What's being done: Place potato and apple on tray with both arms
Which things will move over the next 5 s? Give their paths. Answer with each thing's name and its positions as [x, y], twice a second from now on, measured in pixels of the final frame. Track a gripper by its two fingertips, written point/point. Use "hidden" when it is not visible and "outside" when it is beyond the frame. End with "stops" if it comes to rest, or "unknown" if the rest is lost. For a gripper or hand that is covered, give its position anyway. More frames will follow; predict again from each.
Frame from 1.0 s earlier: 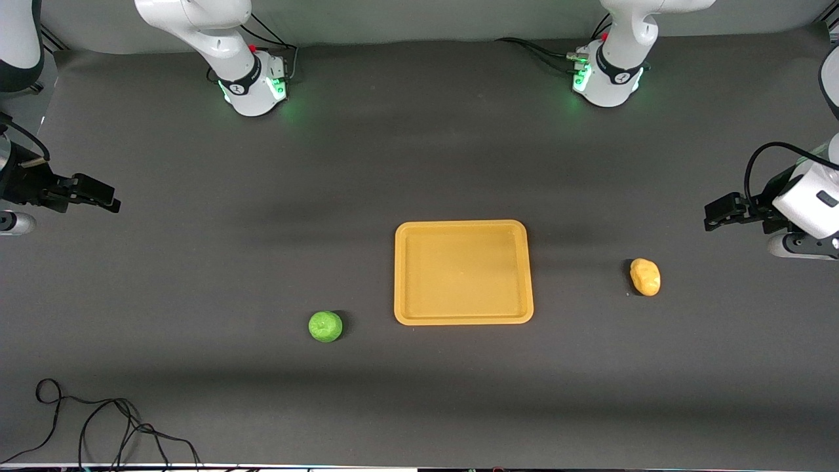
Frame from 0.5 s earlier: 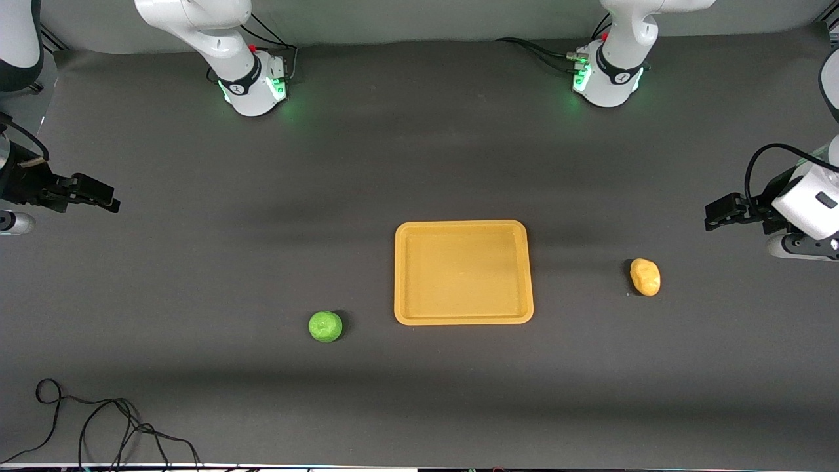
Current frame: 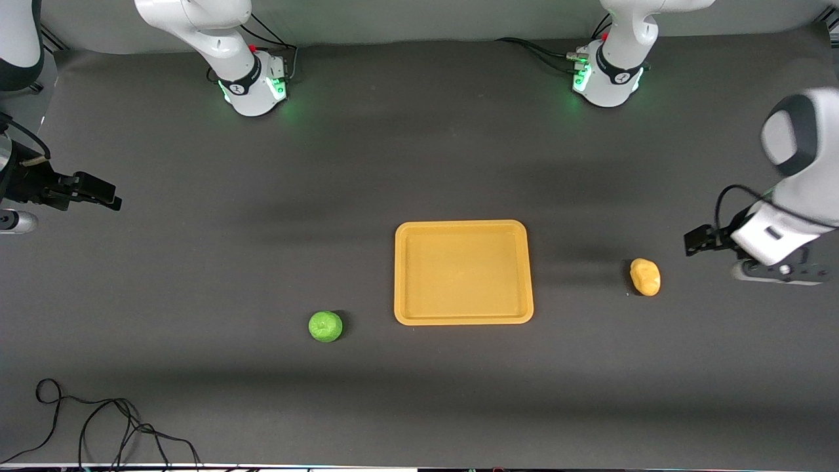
yellow potato: [645, 277] [645, 277] [645, 277] [645, 277] [588, 268] [522, 262] [508, 266] stops
robot's left gripper: [690, 251]/[737, 254] [657, 271]/[697, 274] [633, 280]/[669, 282] [635, 281]/[657, 282] [597, 277]/[621, 275] [511, 268]/[534, 266] [500, 271]/[522, 269] [494, 277]/[529, 273] [602, 274]/[648, 269] [681, 242]/[735, 244] [690, 236]/[742, 241]
robot's right gripper: [70, 206]/[117, 206] [70, 206]/[118, 206] [70, 206]/[118, 206] [71, 206]/[118, 206] [69, 209]/[117, 209] [79, 214]/[127, 213] [166, 254]/[216, 250] [244, 278]/[293, 270] [277, 309]/[319, 303] [299, 330]/[337, 324] [306, 331]/[341, 326]

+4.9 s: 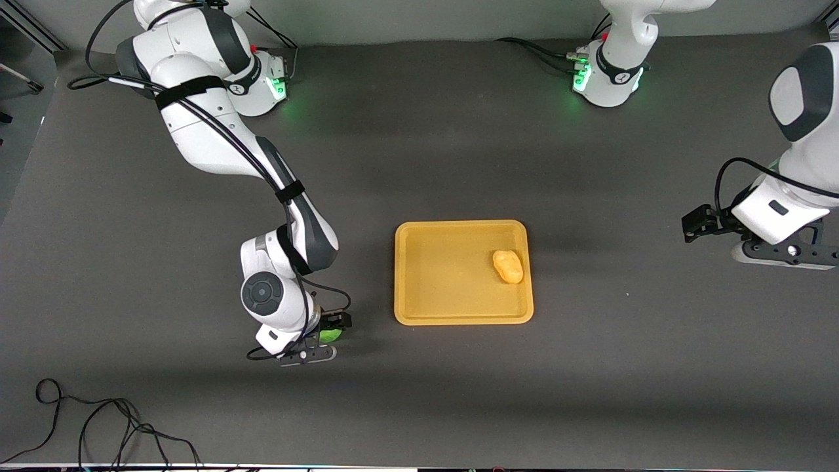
green apple: [326, 328] [323, 329] [343, 302] [364, 274] [436, 235] [448, 266] [452, 275] stops
robot's left gripper: [689, 238]/[741, 242] [698, 223]/[753, 228] [718, 213]/[775, 221] [716, 210]/[774, 218] stops
robot's right gripper: [306, 332]/[341, 327] [308, 331]/[336, 327] [283, 328]/[316, 324] [294, 287]/[331, 287] [416, 239]/[451, 239] [434, 272]/[464, 273] [434, 278]/[462, 279] [434, 276]/[469, 277] [417, 266]/[457, 271] [306, 249]/[354, 257] [146, 237]/[198, 238]

